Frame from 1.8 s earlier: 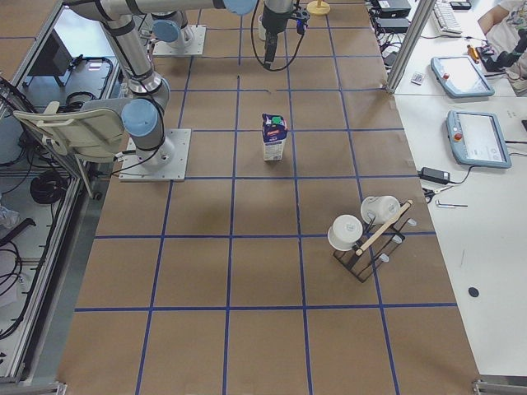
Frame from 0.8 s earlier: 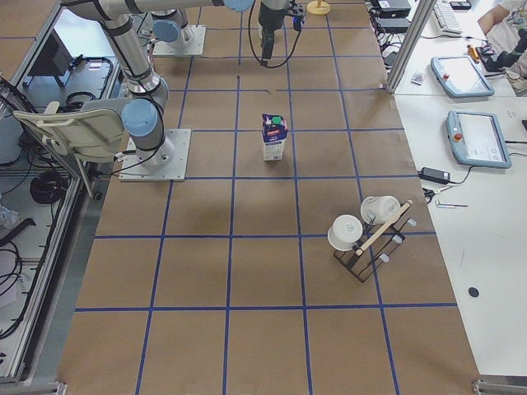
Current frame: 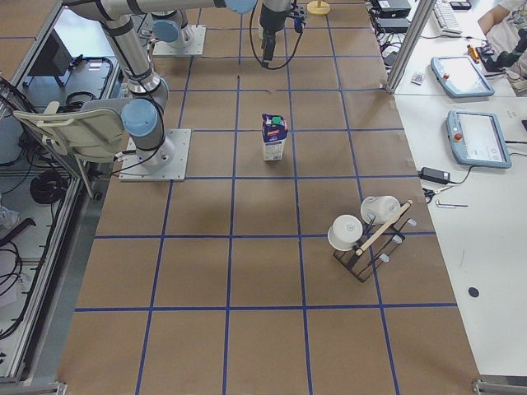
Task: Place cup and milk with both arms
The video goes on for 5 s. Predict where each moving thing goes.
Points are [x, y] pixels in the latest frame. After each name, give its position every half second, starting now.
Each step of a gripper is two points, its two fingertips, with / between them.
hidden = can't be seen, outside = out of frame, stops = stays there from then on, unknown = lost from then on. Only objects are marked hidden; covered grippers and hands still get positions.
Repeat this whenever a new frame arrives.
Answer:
white cup: [266, 30] [266, 30] [266, 30] [266, 30] hidden hidden hidden hidden hidden [275, 26] [290, 38]
robot's left gripper: outside outside outside outside outside outside [270, 11]/[271, 20] [269, 23]/[269, 30] [269, 29]/[269, 29] [277, 29]/[277, 29] [292, 40]/[293, 41]
robot's right gripper: [265, 51]/[264, 67] [265, 51]/[265, 68] [265, 51]/[265, 68] [266, 51]/[266, 67] [267, 52]/[266, 68] [270, 64]/[268, 80] [278, 81]/[278, 97] [282, 96]/[283, 113] [277, 108]/[279, 125] [275, 114]/[277, 131] [274, 117]/[277, 134]

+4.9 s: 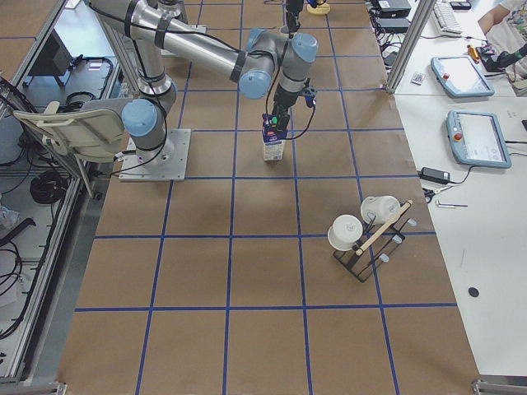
blue and white milk carton: [274, 137] [274, 137] [276, 137] [281, 135] [289, 125] [299, 109] [308, 94] [312, 91] [315, 91] stops
white cup: [288, 36] [302, 54] [311, 69] [309, 80] hidden hidden hidden hidden hidden [307, 82] [307, 82]
robot's left gripper: [290, 38]/[291, 39] [308, 56]/[309, 56] [317, 72]/[318, 73] [314, 80]/[314, 81] [313, 71]/[318, 77] [309, 32]/[314, 42] [286, 0]/[287, 9] outside/[277, 4] outside outside outside
robot's right gripper: [274, 116]/[277, 133] [275, 118]/[277, 134] [276, 122]/[277, 132] [278, 122]/[279, 129] [289, 110]/[290, 118] [302, 88]/[303, 94] [310, 77]/[310, 83] [316, 74]/[317, 80] stops

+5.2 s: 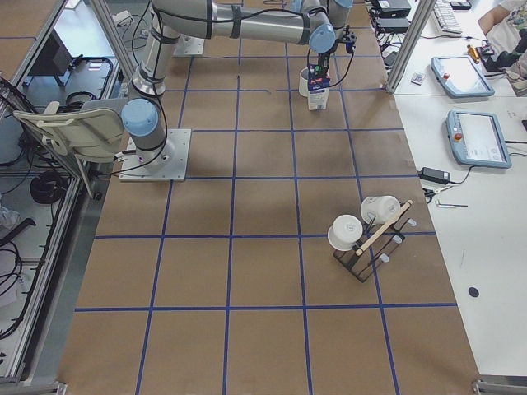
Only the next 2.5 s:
robot's right gripper: [319, 72]/[319, 78] [319, 68]/[319, 80] [312, 60]/[312, 76] [288, 45]/[289, 61] [279, 44]/[280, 60] [279, 45]/[280, 61]

